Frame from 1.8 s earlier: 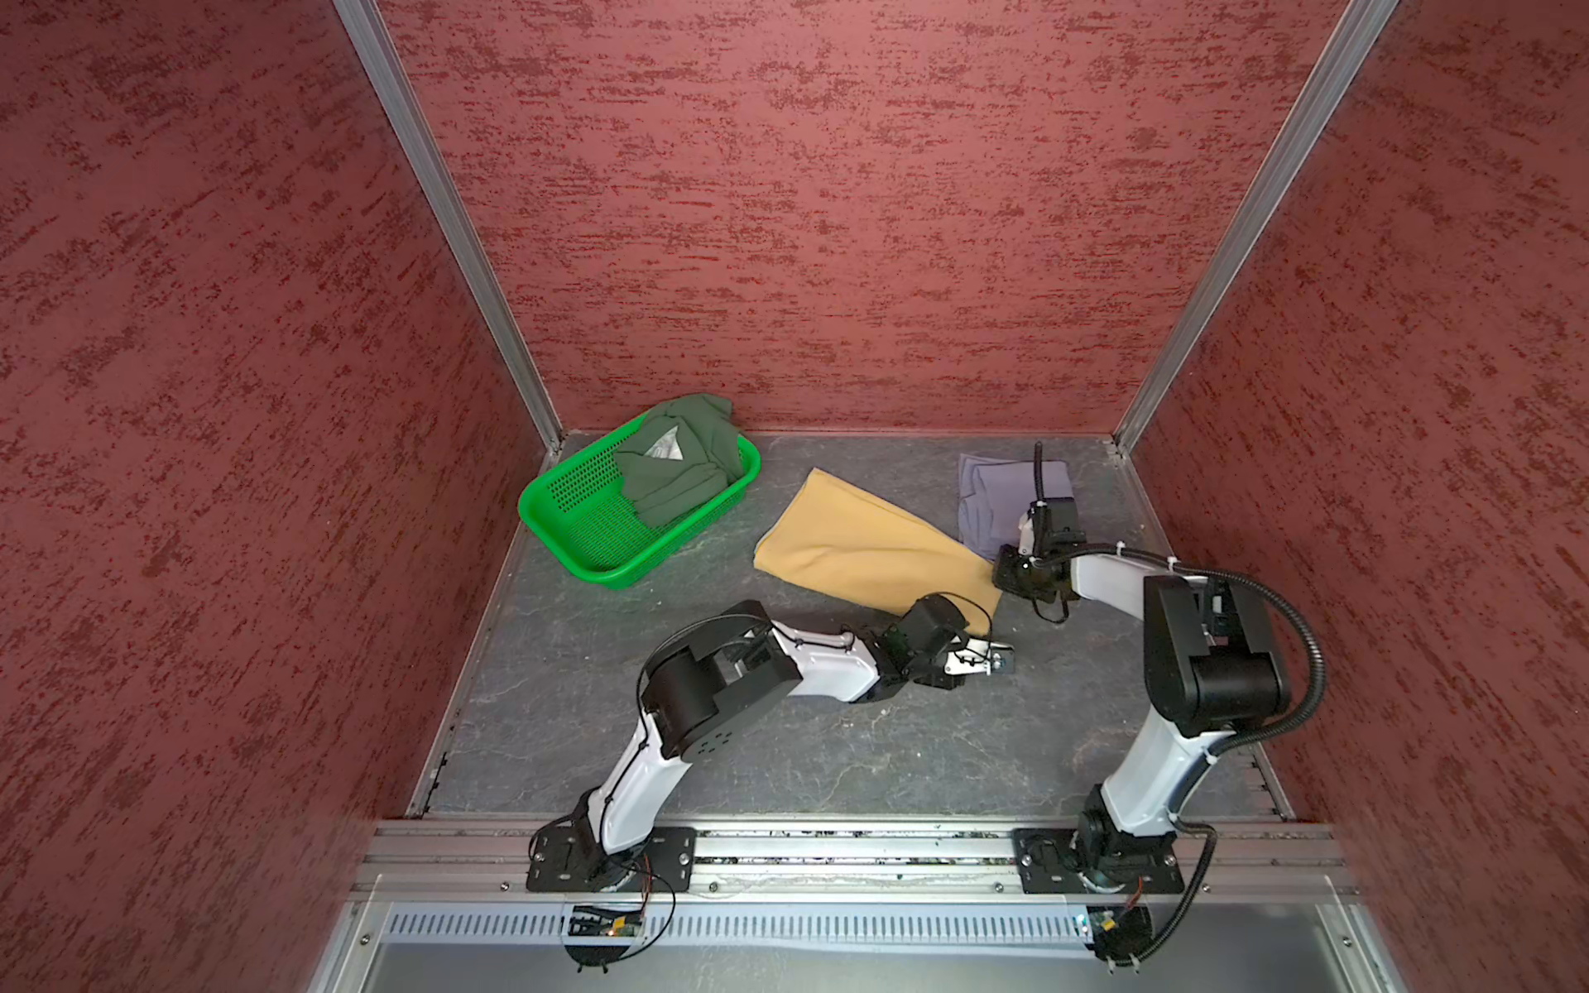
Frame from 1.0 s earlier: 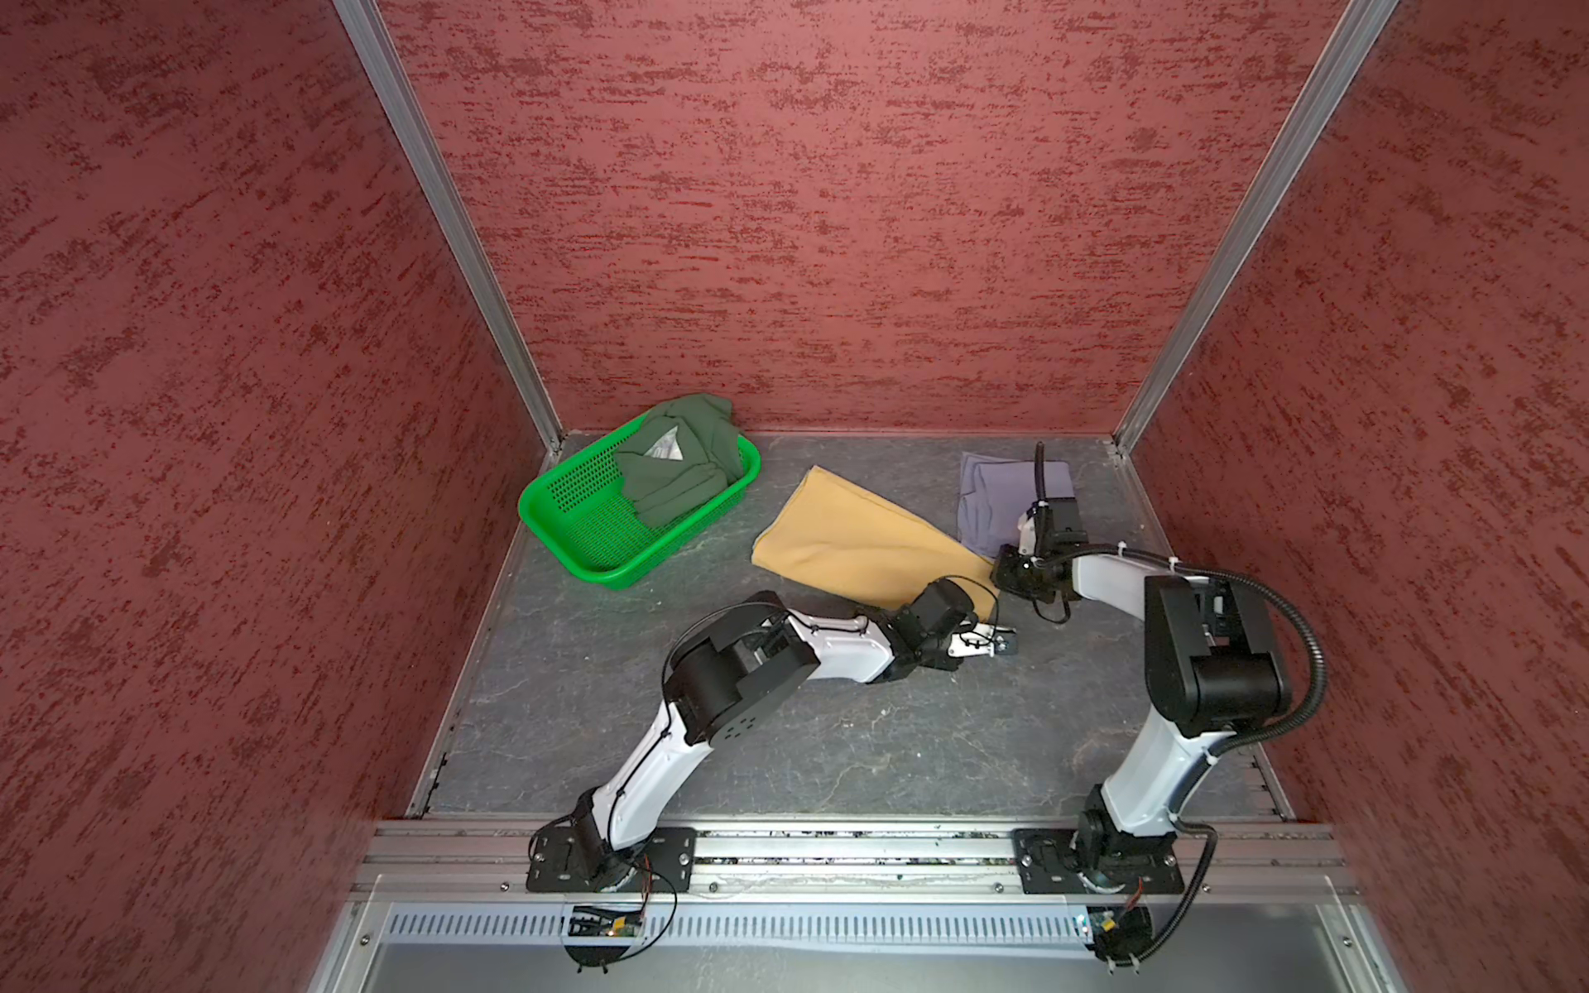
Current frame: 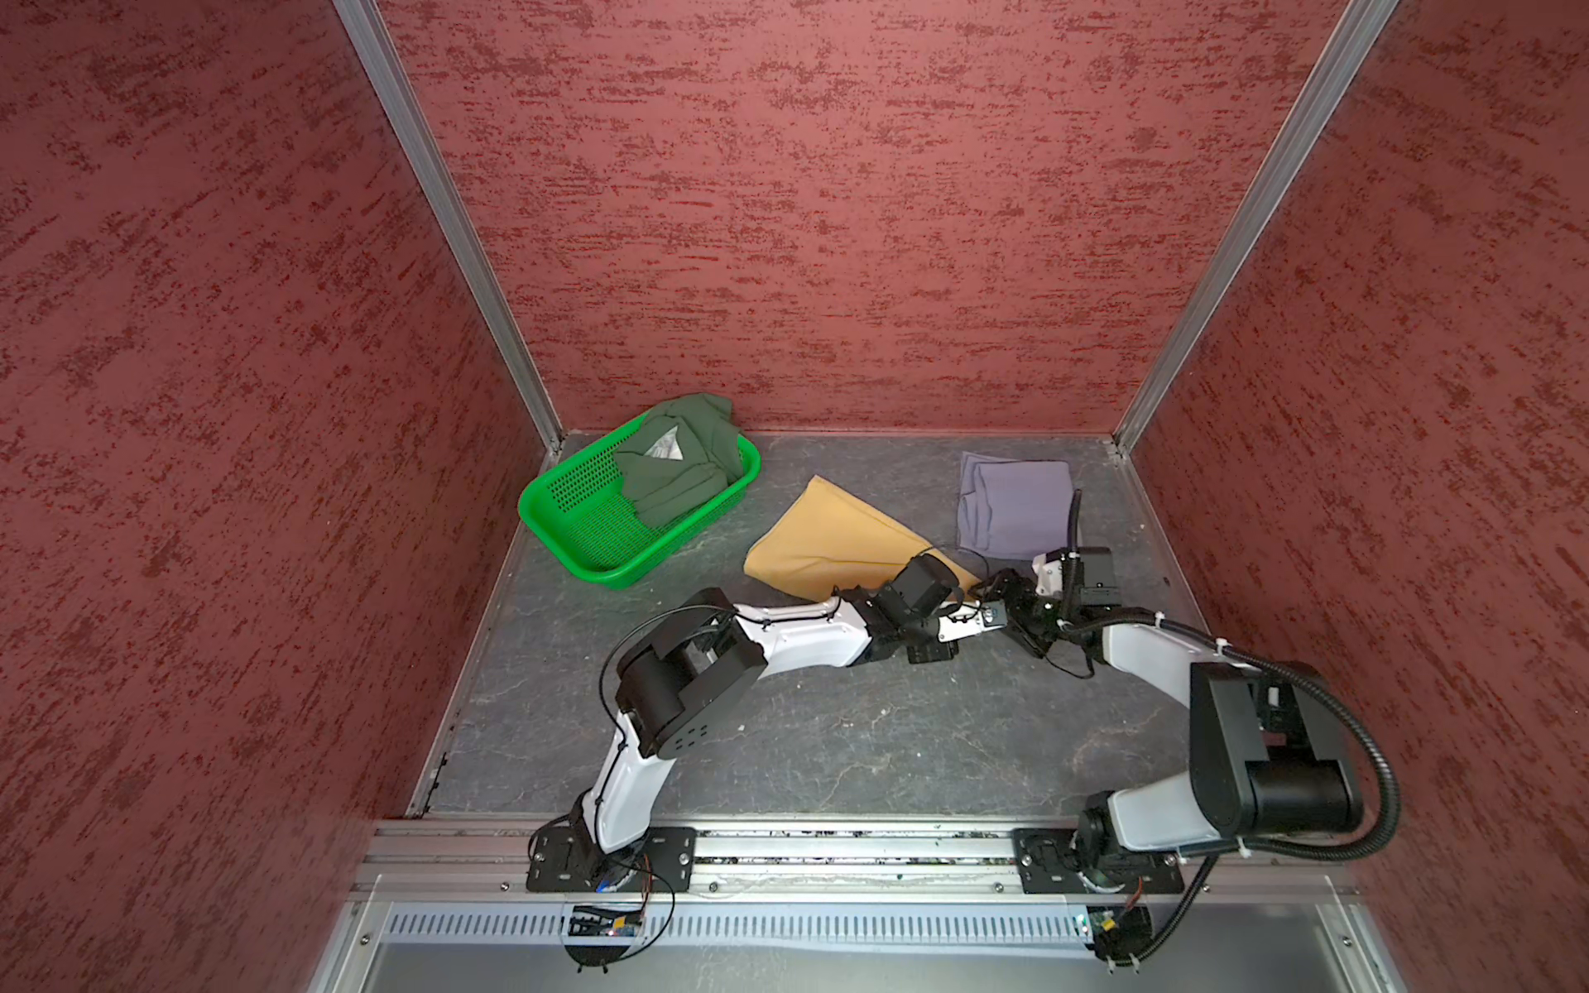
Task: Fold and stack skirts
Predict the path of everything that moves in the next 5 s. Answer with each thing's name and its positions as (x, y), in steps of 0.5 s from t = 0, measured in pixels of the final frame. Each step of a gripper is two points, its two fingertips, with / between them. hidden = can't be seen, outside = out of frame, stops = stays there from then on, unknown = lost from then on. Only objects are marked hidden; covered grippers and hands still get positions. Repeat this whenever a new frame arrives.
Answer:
yellow skirt: (847, 546) (849, 551) (863, 564) (876, 573) (887, 579) (916, 581) (931, 579) (912, 575) (881, 569) (868, 567) (866, 569)
robot's left gripper: (957, 623)/(958, 629) (961, 628)/(962, 634) (962, 619)/(968, 645) (916, 572)/(920, 576) (930, 632)/(930, 633) (884, 607)/(885, 607) (846, 615)/(847, 615) (852, 616)/(853, 616) (856, 615)/(857, 616) (827, 604)/(828, 604) (805, 605)/(806, 605)
robot's right gripper: (971, 590)/(1002, 624) (971, 606)/(988, 633) (979, 618)/(980, 619) (991, 625)/(992, 626) (1001, 610)/(1002, 611) (1027, 589)/(1029, 590) (1038, 563)/(1039, 563) (975, 543)/(976, 543) (906, 525)/(907, 526) stops

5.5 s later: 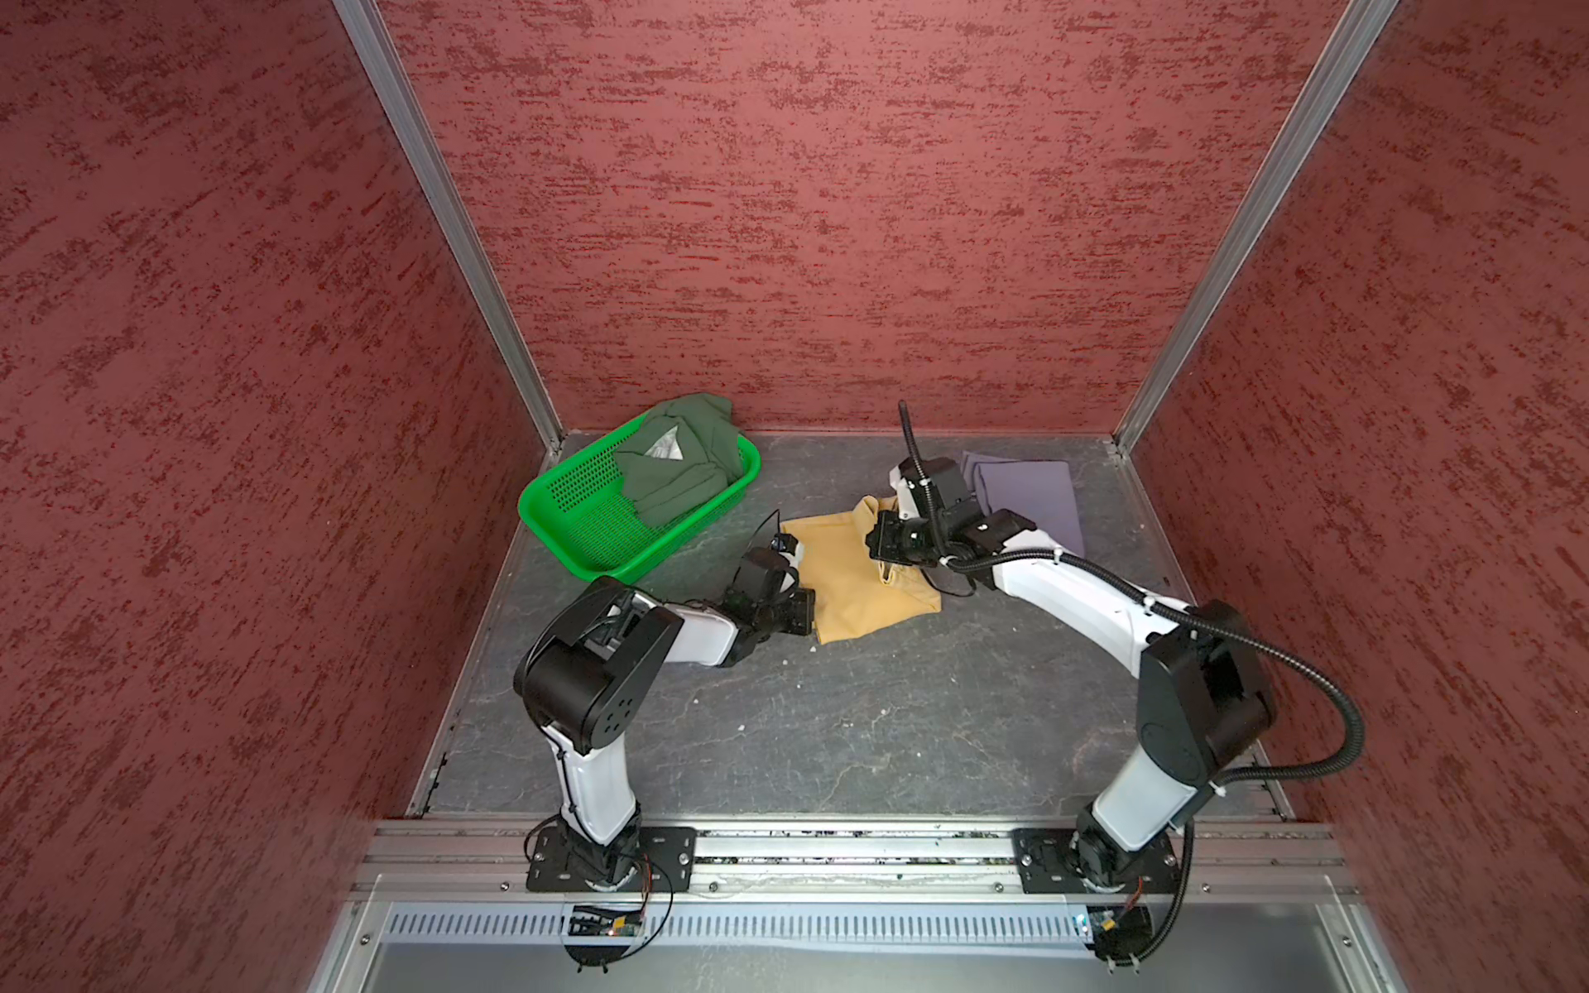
robot's left gripper: (813, 602)/(814, 602) (813, 603)/(814, 603) (811, 607)/(812, 607) (802, 591)/(803, 591) (823, 550)/(824, 550) (814, 562)/(815, 562) (821, 564)/(822, 564) (867, 588)/(868, 588) (853, 605)/(854, 605) (853, 619)/(854, 620) (854, 629)/(855, 630)
robot's right gripper: (868, 540)/(870, 540) (832, 556)/(833, 556) (818, 575)/(830, 578) (825, 543)/(840, 546) (862, 582)/(862, 582) (875, 623)/(875, 623) (881, 564)/(882, 565) (903, 575)/(903, 576) (909, 588)/(911, 589) (912, 554)/(936, 562) (908, 566)/(930, 575)

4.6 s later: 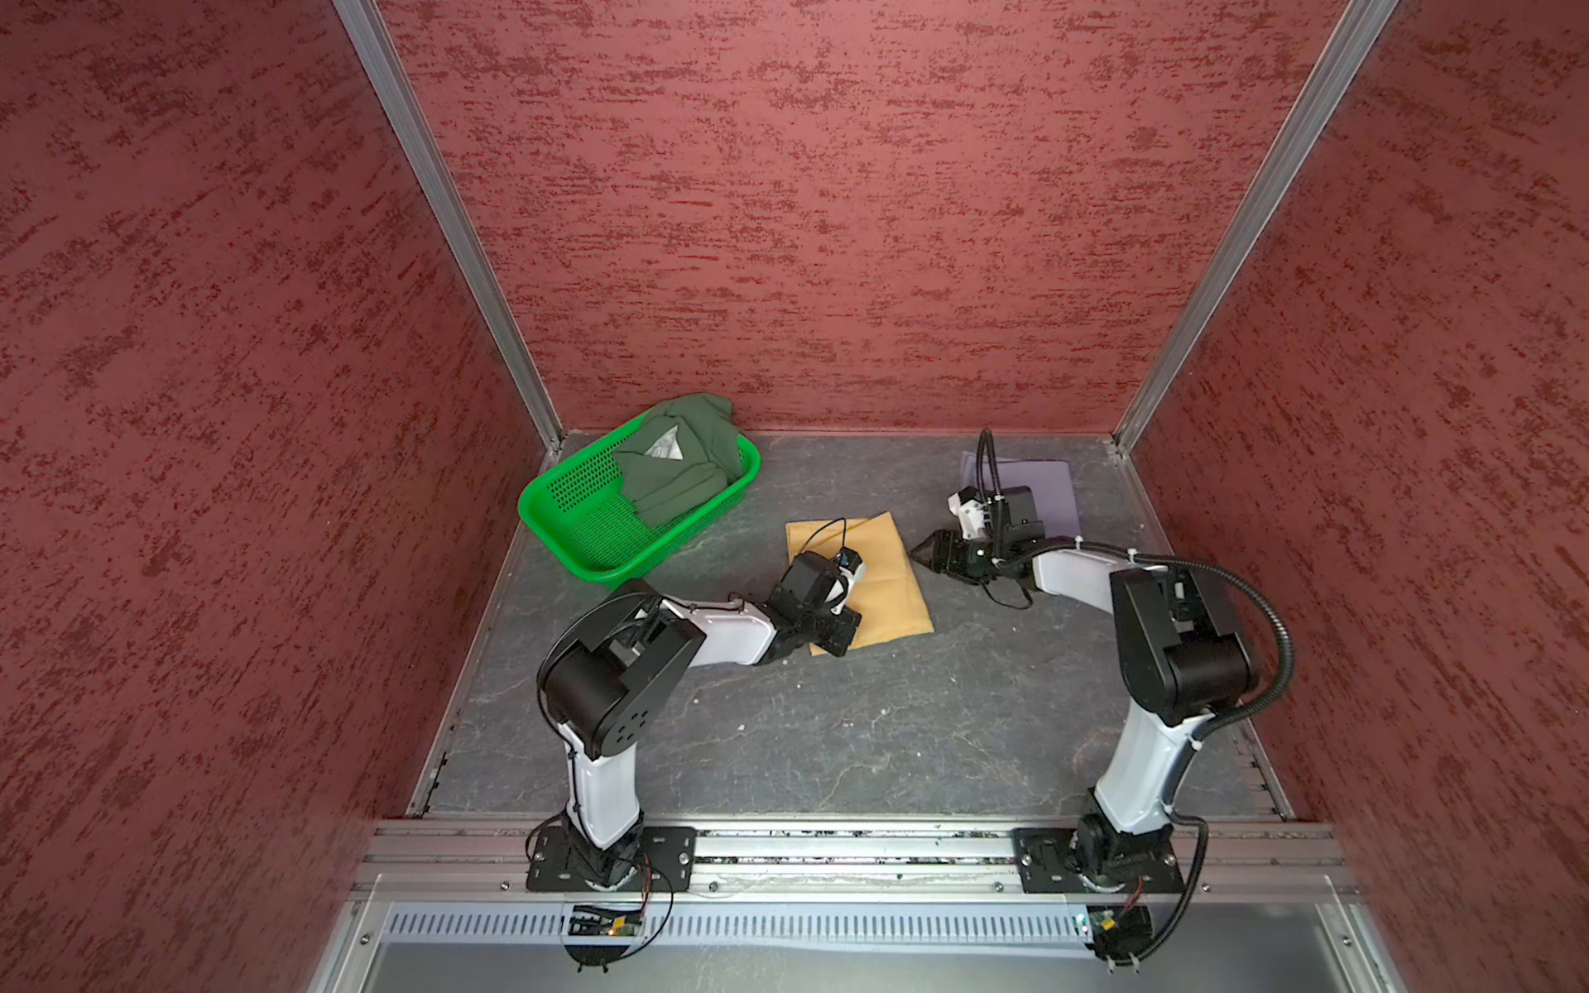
yellow skirt: (859, 583) (864, 588) (864, 588) (859, 591) (855, 593) (858, 581) (917, 517) (961, 490) (994, 477) (1018, 481) (1021, 497)
robot's right gripper: (913, 554)/(935, 562) (907, 567)/(928, 575) (897, 573)/(915, 579) (881, 578)/(896, 582) (872, 584)/(879, 586) (880, 577)/(883, 578) (929, 492)/(932, 491) (970, 464)/(974, 463) (1012, 452)/(1015, 451) (1045, 460)/(1048, 460) (1055, 484)/(1057, 485)

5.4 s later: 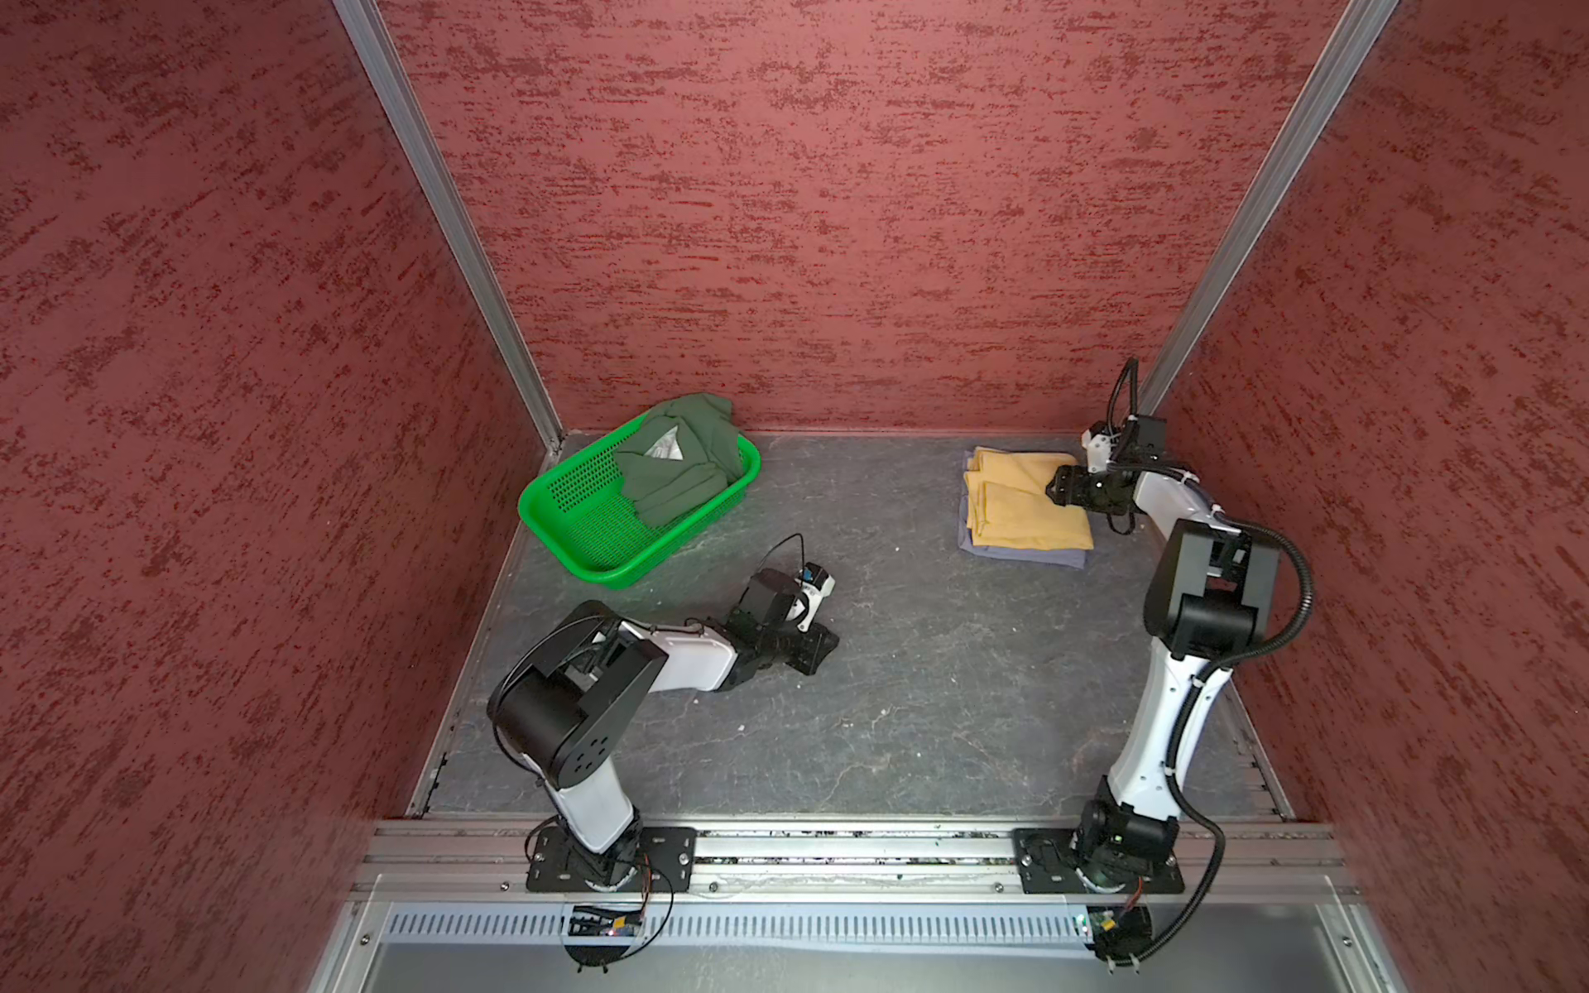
robot's left gripper: (825, 637)/(837, 643) (828, 628)/(841, 635) (829, 614)/(843, 622) (798, 580)/(818, 586) (728, 539)/(756, 540) (655, 508)/(701, 501) (646, 502)/(703, 489) (654, 496)/(704, 480) (690, 499)/(692, 499) (683, 455)/(683, 455) (644, 457)/(685, 438)
robot's right gripper: (1051, 490)/(1088, 496) (1072, 457)/(1126, 467) (1039, 479)/(1081, 496) (1035, 489)/(1075, 507) (1041, 458)/(1088, 471) (946, 486)/(1002, 476) (953, 496)/(1015, 488) (939, 502)/(997, 496) (930, 513)/(986, 506) (925, 517)/(980, 510) (918, 525)/(972, 517)

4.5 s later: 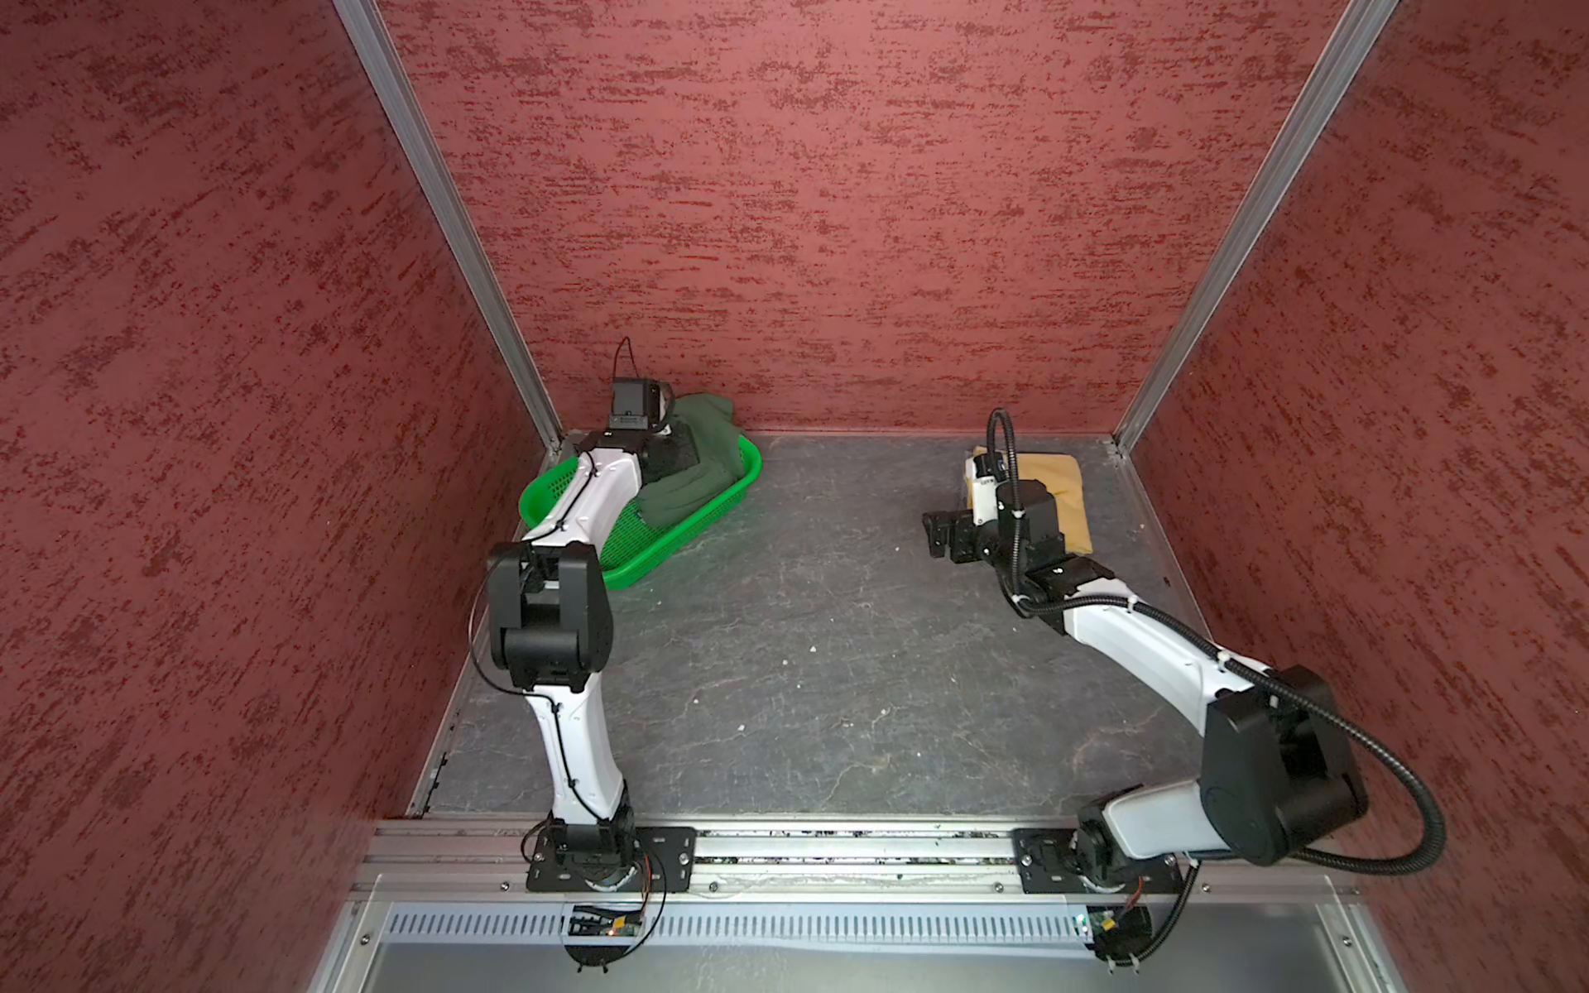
dark green skirt: (680, 459) (680, 459) (680, 459) (682, 456) (684, 451) (731, 439) (824, 474) (855, 561) (874, 613) stops
robot's left gripper: (683, 455)/(683, 455) (644, 457)/(685, 438) (642, 495)/(679, 470) (657, 484)/(677, 468) (669, 476)/(671, 475) (686, 391)/(688, 390) (819, 436)/(821, 437) (872, 572)/(885, 583) (846, 562)/(891, 588) (800, 556)/(848, 581) (780, 587)/(828, 611)
robot's right gripper: (925, 517)/(980, 510) (918, 525)/(972, 517) (913, 531)/(966, 522) (909, 539)/(961, 530) (905, 539)/(957, 530) (907, 537)/(959, 530) (928, 534)/(985, 531) (952, 531)/(1014, 531) (934, 575)/(986, 566) (902, 614)/(940, 588) (879, 647)/(908, 616)

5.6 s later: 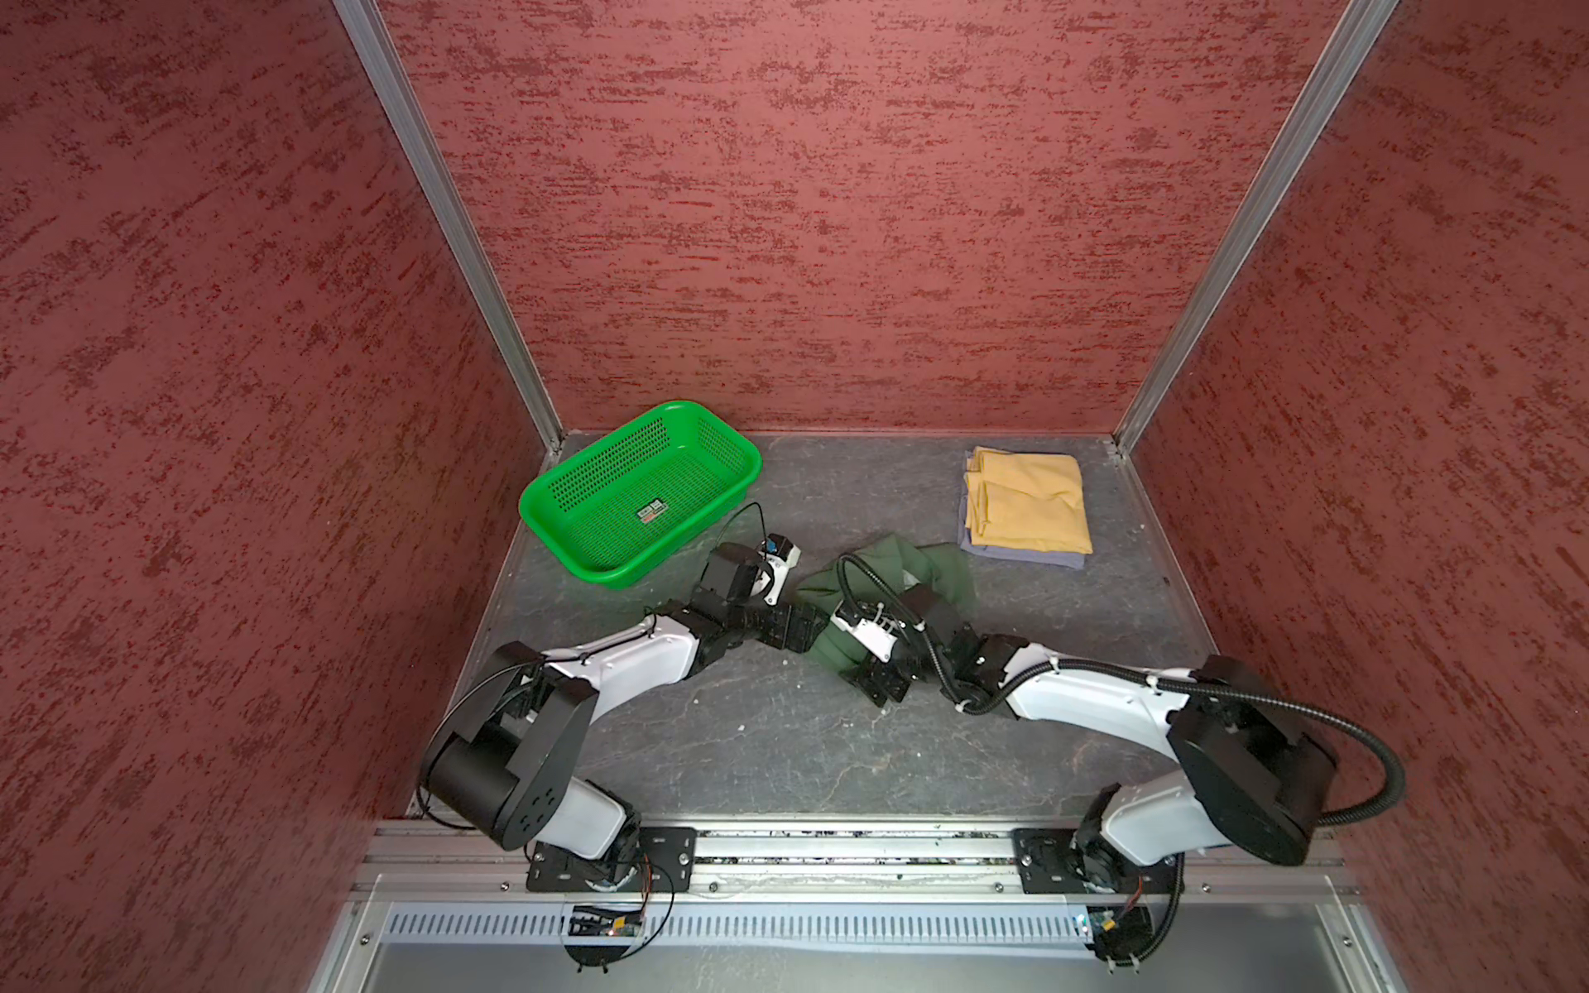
robot's left gripper: (780, 603)/(826, 620) (766, 585)/(813, 595) (758, 585)/(805, 600) (805, 610)/(837, 628) (821, 586)/(822, 587) (793, 569)/(795, 570) (809, 583)/(810, 583) (818, 581)/(823, 584) stops
robot's right gripper: (842, 675)/(867, 631) (840, 634)/(847, 624) (865, 580)/(865, 580) (886, 550)/(886, 549) (911, 540)/(912, 539) (926, 540)/(927, 540) (931, 543)/(932, 542) (947, 528)/(962, 523) (942, 546)/(967, 528) (900, 601)/(912, 580) (903, 585)/(907, 578)

